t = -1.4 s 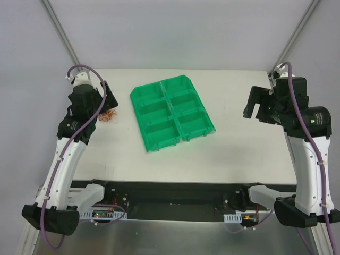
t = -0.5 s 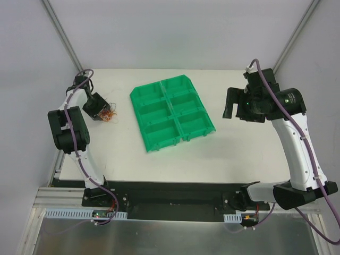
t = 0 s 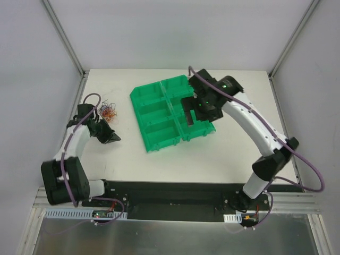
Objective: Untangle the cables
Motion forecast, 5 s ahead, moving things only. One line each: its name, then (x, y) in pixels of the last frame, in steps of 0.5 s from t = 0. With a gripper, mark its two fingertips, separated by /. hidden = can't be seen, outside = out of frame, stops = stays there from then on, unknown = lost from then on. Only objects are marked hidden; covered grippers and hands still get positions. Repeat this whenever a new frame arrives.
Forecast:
long dark purple cable: (107, 109) (108, 116) (109, 123) (111, 131) (137, 152) stops
short dark purple cable: (107, 110) (108, 117) (109, 124) (111, 132) (138, 153) stops
red-orange cable: (108, 113) (109, 120) (109, 127) (112, 136) (138, 157) stops
yellow cable: (108, 114) (109, 120) (110, 127) (112, 136) (139, 156) stops
black cable: (108, 112) (109, 118) (109, 125) (112, 133) (138, 155) stops
white cable: (109, 115) (110, 121) (111, 128) (113, 136) (140, 157) stops
robot's left gripper: (120, 138)/(120, 138) (102, 128)/(115, 117) (100, 110)/(108, 105) (110, 129)/(111, 128) (138, 147)/(139, 147) (122, 143)/(133, 137) (122, 160)/(131, 154) (125, 159)/(133, 153) (127, 159)/(136, 150) stops
robot's right gripper: (190, 126)/(209, 121) (183, 125)/(202, 119) (211, 131)/(231, 128) (189, 125)/(207, 122) (168, 135)/(183, 129) (146, 152)/(157, 146) (137, 153)/(144, 149) (136, 149)/(138, 148) (137, 149)/(138, 149) (137, 149)/(137, 149) (140, 126)/(140, 126)

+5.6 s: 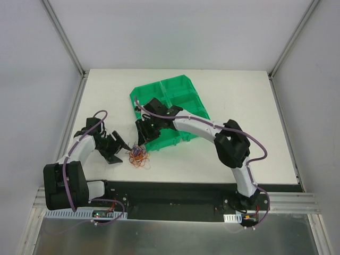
long dark purple cable: (137, 152) (137, 152) (137, 152) (137, 152) (137, 149) (136, 139) (147, 126) (184, 125) (190, 130) (194, 129) (202, 128)
short dark purple cable: (138, 153) (138, 153) (138, 153) (138, 153) (138, 153) (138, 154) (139, 154) (147, 156) stops
white cable: (140, 159) (140, 159) (140, 159) (140, 159) (140, 159) (138, 149) (138, 148) (137, 147) (137, 147) (137, 148) (134, 151)
robot's left gripper: (122, 160)/(131, 150) (122, 160)/(130, 151) (124, 161)/(132, 150) (126, 163)/(134, 152) (126, 163)/(135, 152) (127, 164)/(135, 152) (127, 165)/(136, 153) (126, 165)/(136, 152) (117, 144)/(126, 136) (147, 137)/(157, 139) (152, 149)/(162, 149)
robot's right gripper: (139, 145)/(143, 143) (131, 151)/(135, 148) (132, 152)/(134, 151) (132, 150)/(132, 150) (131, 132)/(131, 132) (125, 82)/(125, 82) (168, 45)/(168, 45) (239, 33)/(239, 33) (243, 43)/(243, 43) (256, 44)/(256, 44) (289, 46)/(289, 46)

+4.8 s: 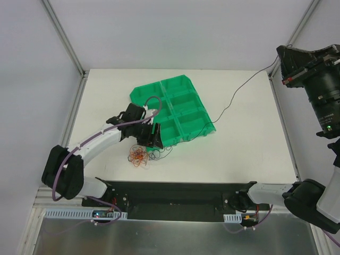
long dark purple cable: (200, 128) (205, 127) (210, 127) (212, 129) (200, 145) (189, 162) (190, 165) (189, 165) (188, 159) (191, 128) (197, 91)
red-orange cable: (138, 156) (136, 159) (134, 161) (132, 163) (132, 163) (132, 163) (132, 163) (132, 163) (131, 164) (129, 164) (128, 163)
yellow cable: (139, 157) (136, 159) (134, 162) (132, 164) (132, 164) (132, 164) (132, 164) (132, 164) (131, 164) (129, 165) (128, 164)
black cable: (137, 157) (134, 159) (132, 162) (130, 164) (130, 164) (130, 164) (130, 164) (130, 164) (130, 164) (127, 165) (126, 165)
white cable: (137, 149) (130, 154) (124, 160) (119, 165) (118, 164) (118, 164) stops
robot's left gripper: (154, 146)/(163, 146) (145, 153)/(154, 154) (130, 155)/(139, 154) (123, 148)/(134, 147) (132, 144)/(145, 142) (143, 155)/(154, 155) (145, 156)/(151, 156) (144, 156)/(152, 157) (142, 158)/(150, 158) (139, 161)/(146, 162) (139, 155)/(152, 156)
robot's right gripper: (280, 45)/(280, 45) (325, 42)/(325, 42) outside (278, 59)/(278, 59) (245, 115)/(245, 115) (238, 143)/(247, 147) (185, 152)/(197, 150) (166, 155)/(174, 154) (179, 150)/(179, 150) (209, 95)/(209, 95) (213, 54)/(213, 54)

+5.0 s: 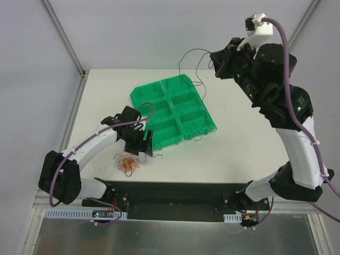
long dark purple cable: (198, 88) (195, 96) (193, 104) (192, 116) (194, 123) stops
short dark purple cable: (144, 158) (144, 158) (144, 158) (144, 158) (144, 158) (144, 158) (144, 158) (144, 158) (144, 158) (146, 159) (153, 133)
red-orange cable: (128, 163) (128, 163) (128, 163) (128, 163) (128, 163) (128, 163) (128, 163) (128, 163) (128, 163) (129, 164) (132, 157)
robot's left gripper: (139, 154)/(152, 155) (139, 142)/(153, 145) (137, 133)/(152, 135) (132, 131)/(148, 132) (129, 136)/(145, 138) (126, 141)/(143, 141) (113, 152)/(130, 145) (113, 162)/(128, 154) (114, 162)/(129, 155) (117, 163)/(132, 156) (122, 165)/(135, 159)
robot's right gripper: (213, 53)/(213, 53) (211, 58)/(211, 58) (203, 79)/(203, 79) (200, 102)/(200, 102) (198, 117)/(198, 117) (188, 121)/(195, 121) (167, 128)/(178, 124) (147, 159)/(154, 153) (149, 158)/(154, 153) (153, 156)/(153, 156) (169, 113)/(169, 113)

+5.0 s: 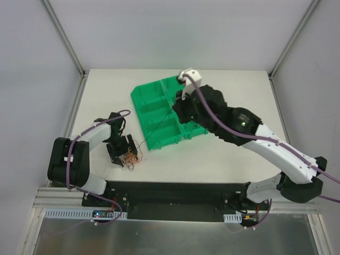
short dark purple cable: (154, 131) (171, 115) (188, 99) (190, 99) (195, 112) (195, 120) (194, 123) stops
robot's left gripper: (122, 165)/(136, 159) (121, 166)/(135, 159) (118, 146)/(133, 140) (116, 146)/(133, 140) (117, 146)/(134, 141) (117, 143)/(135, 138) (117, 148)/(135, 144) (116, 151)/(133, 146) (110, 151)/(126, 143) (105, 159)/(121, 148) (108, 160)/(123, 150)
robot's right gripper: (173, 106)/(173, 106) (232, 46)/(232, 46) (211, 68)/(211, 68) (213, 76)/(213, 76) (208, 96)/(208, 96) (200, 109)/(200, 109) (192, 120)/(192, 120) (188, 118)/(198, 116) (151, 150)/(159, 142) (128, 161)/(134, 152) (128, 158)/(128, 158)

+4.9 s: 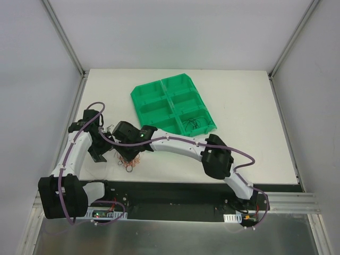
red-orange cable: (129, 157) (141, 158) (155, 131) (143, 152) (145, 157) (150, 158) (148, 158) (130, 154) (113, 152) (107, 152) (109, 152)
yellow cable: (129, 159) (143, 157) (158, 128) (149, 150) (152, 155) (157, 156) (157, 151) (174, 130) (211, 118) (214, 130) (193, 151)
black cable: (126, 162) (140, 160) (155, 133) (145, 153) (148, 159) (153, 160) (151, 159) (138, 154) (131, 151) (133, 153) (137, 155)
white cable: (116, 165) (137, 161) (158, 136) (145, 158) (146, 165) (150, 166) (150, 163) (143, 157) (147, 150) (152, 152) (153, 159)
robot's left gripper: (106, 160)/(122, 149) (124, 163)/(135, 152) (124, 156)/(135, 145) (118, 142)/(130, 133) (137, 152)/(147, 147) (147, 159)/(158, 158) (149, 158)/(150, 158) (125, 155)/(125, 155) (107, 155)/(108, 154) (100, 151)/(101, 151) (110, 147)/(110, 147)
robot's right gripper: (126, 160)/(127, 158) (135, 144)/(135, 144) (141, 104)/(141, 104) (137, 114)/(137, 114) (154, 140)/(154, 140) (161, 138)/(161, 138) (164, 130)/(164, 130) (223, 85)/(223, 85) (316, 69)/(316, 69) (339, 65)/(339, 65) (227, 129)/(227, 129)

